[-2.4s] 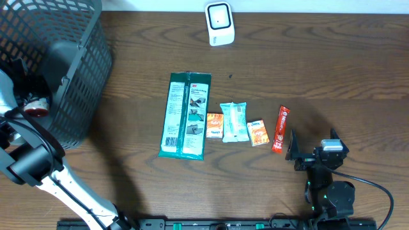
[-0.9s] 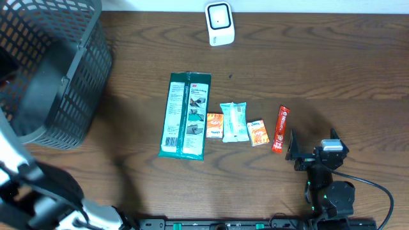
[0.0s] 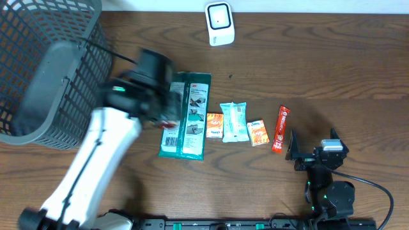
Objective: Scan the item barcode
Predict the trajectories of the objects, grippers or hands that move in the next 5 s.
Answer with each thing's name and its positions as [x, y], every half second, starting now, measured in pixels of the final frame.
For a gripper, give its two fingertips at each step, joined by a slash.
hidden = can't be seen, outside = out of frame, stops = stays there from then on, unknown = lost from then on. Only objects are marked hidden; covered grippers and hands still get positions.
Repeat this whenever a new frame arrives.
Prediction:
small jar with green lid: [169, 113] [189, 126] [195, 128] stops
robot's left gripper: [154, 108]/[177, 108] [182, 126]/[202, 128] [182, 126]/[206, 127] [182, 122]/[209, 123] [179, 108]/[208, 110] [74, 65]/[109, 51] [34, 77]/[68, 56] stops

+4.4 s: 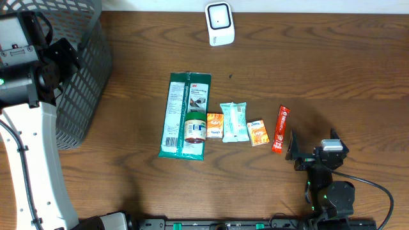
orange tissue pack: [258, 133] [258, 133] [258, 133] [258, 133] [258, 133] [258, 133] [258, 133] hidden hidden hidden [246, 121]
robot's right gripper: [293, 130]/[328, 129] [291, 131]/[326, 129] [296, 123]/[332, 120] [287, 93]/[324, 89] [281, 81]/[307, 80] [262, 100]/[282, 100] [250, 128]/[261, 126] [247, 137]/[256, 134] [256, 136]/[262, 134] [262, 138]/[262, 138] [256, 122]/[256, 122]

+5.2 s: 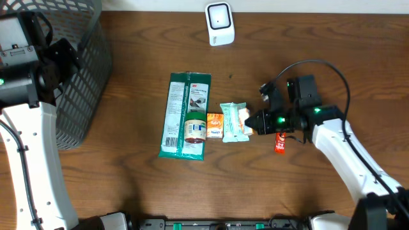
orange tissue pack: [246, 121] [235, 127] [238, 128] [243, 129] [254, 128] stops
robot's right gripper: [246, 122]/[246, 122] [236, 129]/[237, 129] [243, 130]/[248, 131] [249, 131]/[259, 133] [253, 127]/[264, 129] [254, 127]/[264, 129] [271, 100]/[284, 102] [330, 97]/[349, 108] [339, 100]/[358, 113] [339, 100]/[358, 113] [320, 103]/[340, 114]

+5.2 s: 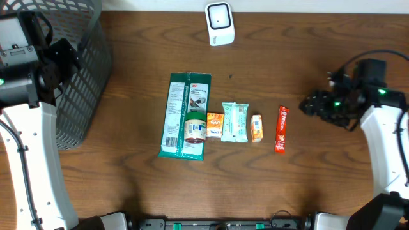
orange tissue pack: [256, 128] [256, 128] [256, 128] [255, 128] [253, 128] [251, 128] [250, 128] [250, 128] [249, 128] [245, 128] [239, 127]
robot's right gripper: [301, 105]/[320, 113] [254, 128]/[271, 128] [239, 131]/[256, 127] [248, 128]/[267, 127] [233, 133]/[250, 131] [243, 123]/[256, 122] [267, 123]/[279, 126] [253, 130]/[265, 132] [248, 131]/[262, 133] [240, 129]/[249, 130] [239, 127]/[250, 127]

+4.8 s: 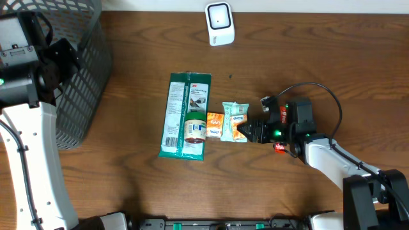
orange tissue pack: [239, 127] [239, 127] [237, 127] [241, 120] [255, 99] [270, 75] [279, 61] hidden [221, 3] hidden hidden
robot's right gripper: [238, 128]/[247, 128] [240, 128]/[252, 129] [241, 132]/[241, 132] [245, 126]/[245, 126] [258, 107]/[258, 107] [269, 90]/[269, 90] [284, 35]/[284, 35] outside [227, 17]/[227, 17] [226, 20]/[226, 20] [227, 21]/[227, 21]

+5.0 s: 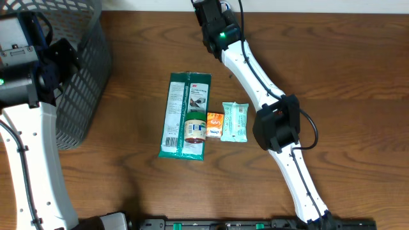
orange tissue pack: hidden [314, 8] [347, 37] [357, 83] [341, 118] [342, 120] [343, 120] [343, 120] hidden hidden [343, 120]
robot's right gripper: [227, 21]/[227, 21] [271, 3]/[271, 3] [363, 43]/[363, 43] [357, 88]/[357, 88] [345, 122]/[345, 122] [342, 120]/[352, 136] [352, 100]/[369, 125] [292, 93]/[315, 107] [235, 105]/[260, 106] [226, 123]/[251, 122] [256, 105]/[279, 106]

